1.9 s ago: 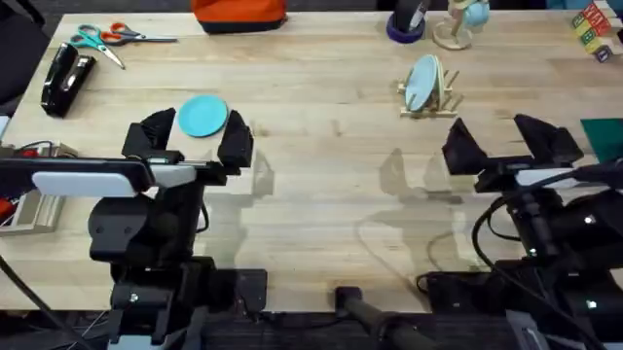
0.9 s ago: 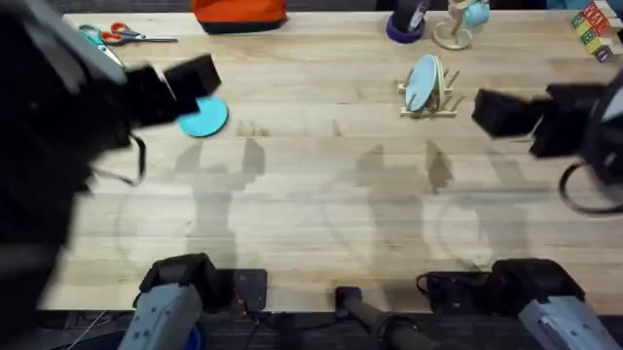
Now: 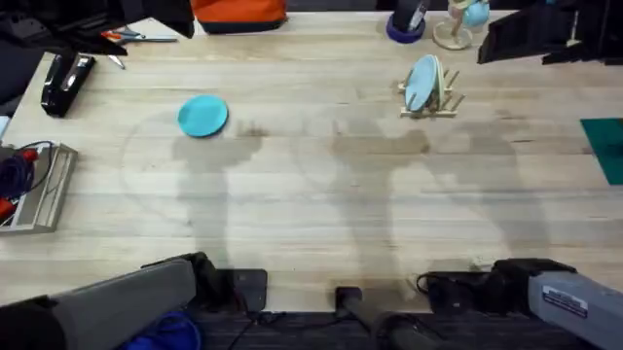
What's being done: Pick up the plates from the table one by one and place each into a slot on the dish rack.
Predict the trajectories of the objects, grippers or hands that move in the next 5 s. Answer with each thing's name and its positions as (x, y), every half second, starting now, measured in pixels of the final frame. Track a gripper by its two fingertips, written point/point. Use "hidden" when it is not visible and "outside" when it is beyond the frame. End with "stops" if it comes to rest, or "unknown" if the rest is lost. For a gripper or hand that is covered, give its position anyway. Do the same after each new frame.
robot's left gripper: (124, 46)/(183, 26) (129, 46)/(188, 30) (114, 46)/(160, 29) (137, 74)/(167, 50) (147, 52)/(147, 52) (159, 68)/(159, 68) (163, 88)/(163, 88) (178, 96)/(178, 96) (176, 92)/(176, 92) (180, 97)/(180, 97) (193, 113)/(193, 113)

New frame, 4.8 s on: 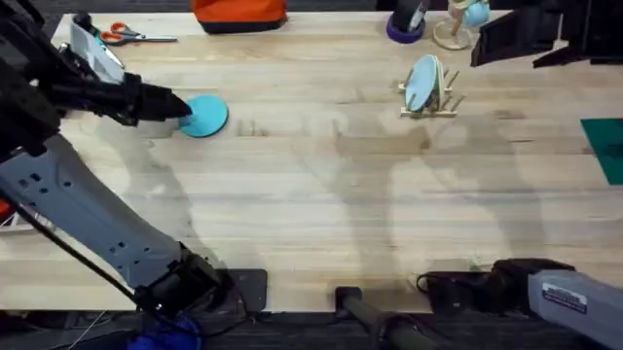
robot's left gripper: (188, 108)/(188, 108) (193, 112)/(193, 112) (193, 112)/(193, 112) (194, 112)/(194, 112) (187, 104)/(187, 104) (166, 74)/(166, 74) (164, 75)/(164, 75) (162, 80)/(162, 80) (171, 94)/(171, 94) stops
robot's right gripper: (479, 60)/(537, 61) (479, 60)/(537, 61) (479, 59)/(537, 60) (479, 59)/(537, 60) (479, 58)/(538, 59) (480, 53)/(538, 54) (480, 48)/(539, 49) stops

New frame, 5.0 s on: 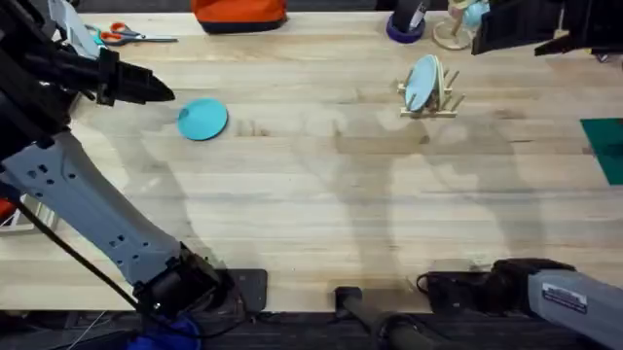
robot's left gripper: (170, 93)/(170, 93) (184, 108)/(184, 108) (190, 111)/(190, 111) stops
robot's right gripper: (480, 48)/(539, 49) (480, 48)/(539, 49) (480, 48)/(539, 48) (479, 41)/(535, 54) (396, 32)/(443, 46) (306, 52)/(352, 67) (273, 63)/(316, 78) (247, 86)/(287, 100) (235, 96)/(275, 109) (205, 107)/(242, 118) (194, 102)/(230, 115)

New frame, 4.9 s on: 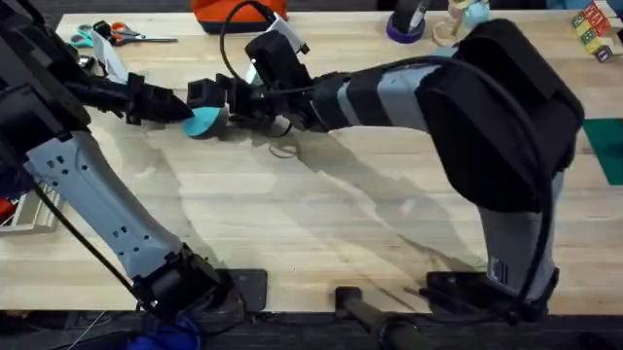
teal plate: (201, 114) (201, 114) (200, 113) (198, 112) (201, 112) (204, 110) (206, 107) (204, 98) (216, 80) (251, 47) (283, 20)
robot's left gripper: (190, 111)/(190, 111) (190, 111)/(190, 111) (188, 111)/(188, 111) (185, 110)/(185, 110) (190, 109)/(190, 109) (193, 109)/(193, 109) (193, 109)/(193, 109) (175, 87)/(175, 87) (135, 48)/(135, 48) (93, 15)/(95, 15) (62, 10)/(121, 1)
robot's right gripper: (194, 103)/(231, 116) (186, 104)/(221, 117) (203, 109)/(220, 115) (209, 109)/(223, 114) (211, 110)/(224, 115) (218, 112)/(218, 112) (221, 110)/(221, 110) (215, 94)/(215, 94) (229, 78)/(229, 78) (261, 37)/(262, 37) (292, 9)/(292, 9)

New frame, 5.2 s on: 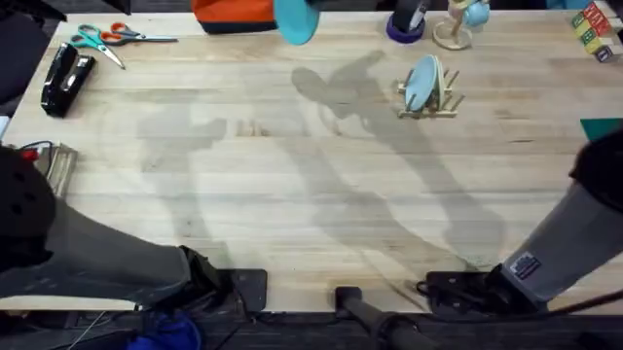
teal plate: (296, 9) (366, 0) (455, 0) (514, 2) (527, 8) (522, 19) (506, 35) (486, 53) (478, 63) (470, 71) (462, 80)
robot's right gripper: outside outside outside outside outside outside (525, 23)/(525, 23) (504, 39)/(504, 39) (490, 51)/(490, 51) (483, 60)/(483, 60) (477, 69)/(480, 69)

